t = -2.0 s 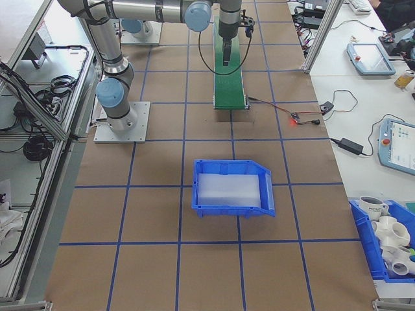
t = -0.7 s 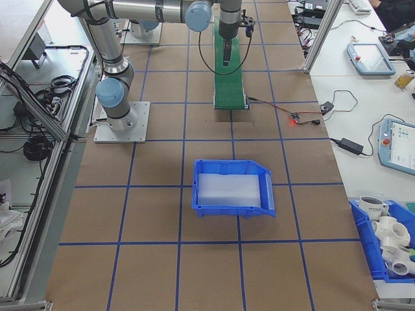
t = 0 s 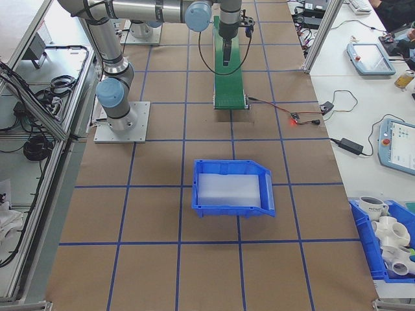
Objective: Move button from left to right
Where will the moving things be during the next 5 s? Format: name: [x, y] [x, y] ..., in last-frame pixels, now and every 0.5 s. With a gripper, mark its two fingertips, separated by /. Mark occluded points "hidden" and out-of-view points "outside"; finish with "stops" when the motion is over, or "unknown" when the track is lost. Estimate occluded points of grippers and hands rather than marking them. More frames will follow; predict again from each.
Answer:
robot's left gripper: outside outside outside outside outside outside outside [234, 8]/[234, 8] [231, 13]/[232, 13] [231, 9]/[231, 17] [231, 10]/[230, 18]

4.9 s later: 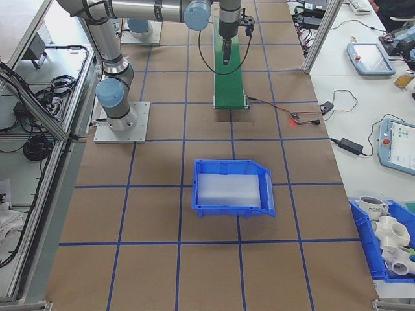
green-capped push button: hidden hidden hidden hidden hidden hidden hidden [231, 58] [231, 64] [232, 71] [233, 78]
robot's left gripper: [231, 10]/[230, 18] [227, 5]/[226, 13] stops
robot's right gripper: [226, 51]/[226, 65] [226, 50]/[226, 63] [227, 50]/[227, 63] [231, 51]/[230, 64] [236, 60]/[236, 73] [237, 71]/[237, 84] [235, 73]/[235, 86] [240, 71]/[239, 84] [245, 62]/[243, 77] [244, 59]/[241, 74] [237, 75]/[236, 82]

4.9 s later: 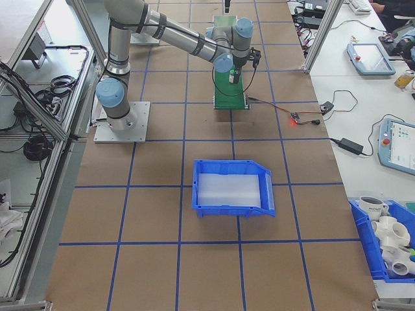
green-capped push button: [232, 77] [235, 81] [239, 85] [238, 104] [237, 122] [235, 138] [232, 153] [231, 169] [231, 187] stops
robot's right gripper: [239, 72]/[237, 81] [233, 85]/[233, 85] [240, 87]/[240, 87] [243, 101]/[243, 101] [240, 124]/[240, 124] [235, 136]/[235, 136] [231, 149]/[231, 149] [235, 177]/[235, 177] [227, 181]/[239, 194] [226, 179]/[240, 194] [221, 154]/[235, 171]

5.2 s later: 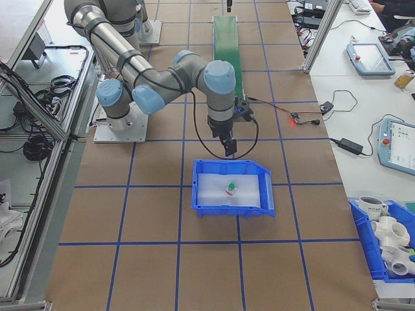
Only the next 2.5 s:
robot's left gripper: [230, 3]/[230, 12] [229, 2]/[229, 11] outside/[223, 4] outside outside outside
robot's right gripper: [217, 136]/[229, 153] [220, 80]/[226, 96] [221, 53]/[224, 67] [219, 51]/[222, 65] stops

